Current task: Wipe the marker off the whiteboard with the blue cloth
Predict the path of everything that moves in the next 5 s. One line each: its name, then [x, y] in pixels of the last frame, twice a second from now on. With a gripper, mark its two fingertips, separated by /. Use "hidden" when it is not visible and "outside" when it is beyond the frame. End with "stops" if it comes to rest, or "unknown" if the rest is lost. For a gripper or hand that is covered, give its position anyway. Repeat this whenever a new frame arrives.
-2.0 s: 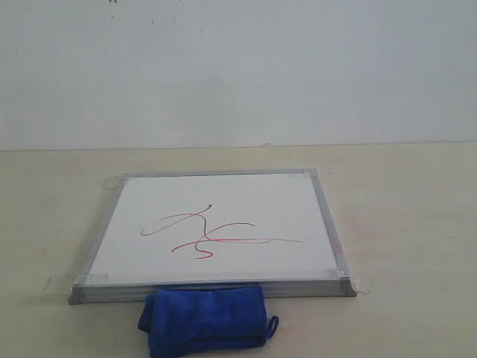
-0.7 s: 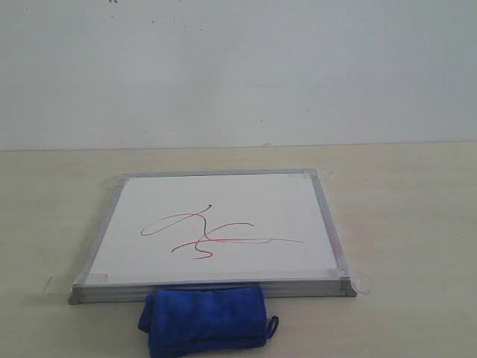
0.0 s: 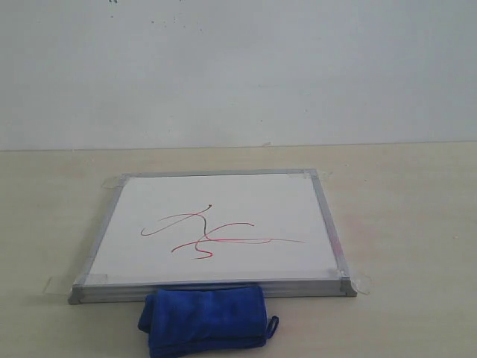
robot's right gripper: outside outside outside outside [436, 122]/[437, 122] [335, 197]/[335, 197] [241, 188]/[241, 188] [228, 208]/[228, 207] [194, 318]/[197, 284] [192, 337]/[195, 292] [195, 353]/[198, 309]

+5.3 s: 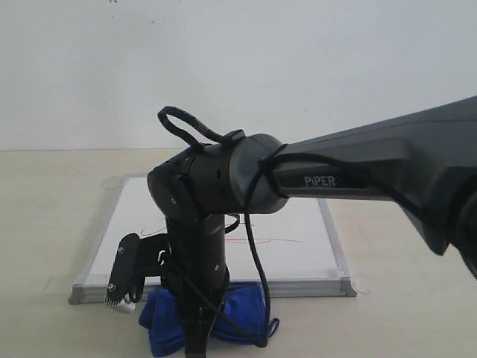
blue cloth: [206, 318] [187, 278] [127, 217] [138, 216] [148, 214] [158, 213] [171, 208] [181, 204] [179, 202] [177, 200] [176, 199]
robot's right gripper: [197, 334]/[198, 321] [183, 291]/[184, 279] [118, 218]/[124, 208] [122, 174]/[131, 169] [113, 214]/[122, 211] [148, 212]/[155, 207] [112, 222]/[119, 216] [168, 198]/[175, 192] [158, 197]/[165, 191] [141, 199]/[148, 193] [140, 204]/[147, 199]

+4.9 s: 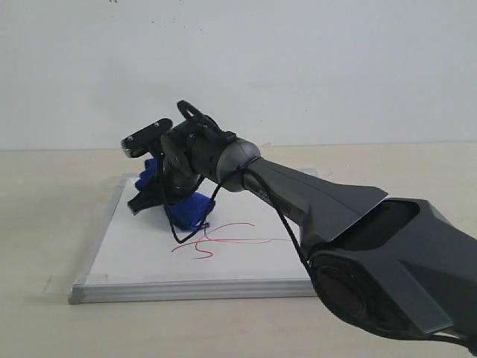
blue cloth: [176, 198] [179, 200] [181, 201] [184, 202] [177, 217] [211, 213] [144, 245] [121, 256] [165, 236] [196, 219] [185, 225]
robot's right gripper: [162, 197]/[169, 192] [174, 201]/[182, 197] [193, 197]/[200, 193] [175, 201]/[183, 197] [154, 227]/[161, 222] [214, 206]/[220, 200] [116, 254]/[123, 249] [208, 211]/[215, 207] [170, 234]/[177, 229] [180, 226]/[185, 220] [155, 237]/[162, 232]

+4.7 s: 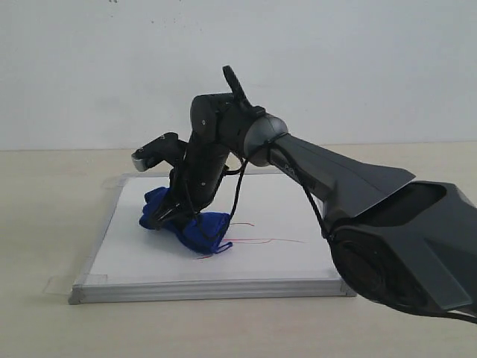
blue cloth: [186, 222] [184, 227] [196, 225] [217, 227] [217, 230] [255, 218] [280, 211] [284, 209] [255, 220] [206, 239] [219, 242]
robot's right gripper: [169, 229]/[176, 224] [177, 230]/[184, 224] [169, 233]/[175, 229] [219, 220]/[226, 215] [174, 248]/[180, 241] [228, 217]/[234, 211] [234, 218]/[240, 213] [248, 208]/[254, 203] [219, 224]/[225, 220] [247, 209]/[254, 205] [182, 247]/[189, 240]

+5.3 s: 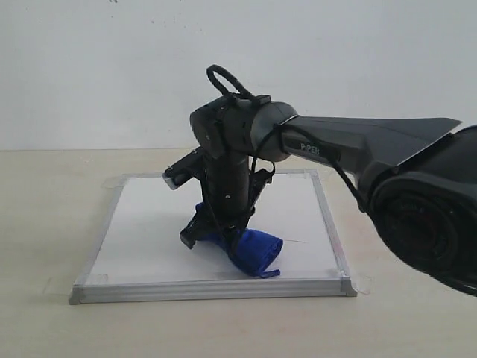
blue cloth: [241, 244] [200, 260] [275, 237] [261, 244] [235, 253] [243, 251] [250, 249] [272, 237] [298, 223] [327, 202] [362, 169]
robot's right gripper: [227, 244]/[234, 238] [185, 273]/[190, 265] [270, 230]/[277, 224] [241, 248]/[248, 243] [240, 247]/[245, 240] [303, 220]/[311, 217] [230, 256]/[236, 249] [261, 237]/[269, 234] [253, 237]/[261, 232] [308, 182]/[317, 180] [344, 155]/[353, 157]

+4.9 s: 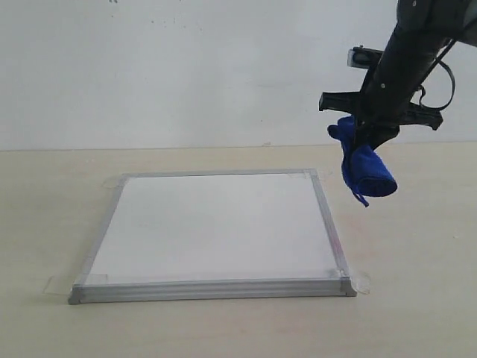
blue cloth: [363, 162] [357, 194] [354, 208] [356, 213] [356, 220] stops
robot's right gripper: [345, 148]/[355, 150] [343, 186]/[352, 187] [333, 198]/[342, 198] [338, 206]/[347, 206] [339, 208]/[347, 208] [332, 207]/[356, 208] [330, 208]/[356, 208] [325, 199]/[361, 198] [343, 194]/[343, 194] [343, 177]/[343, 177] [466, 303]/[466, 303]

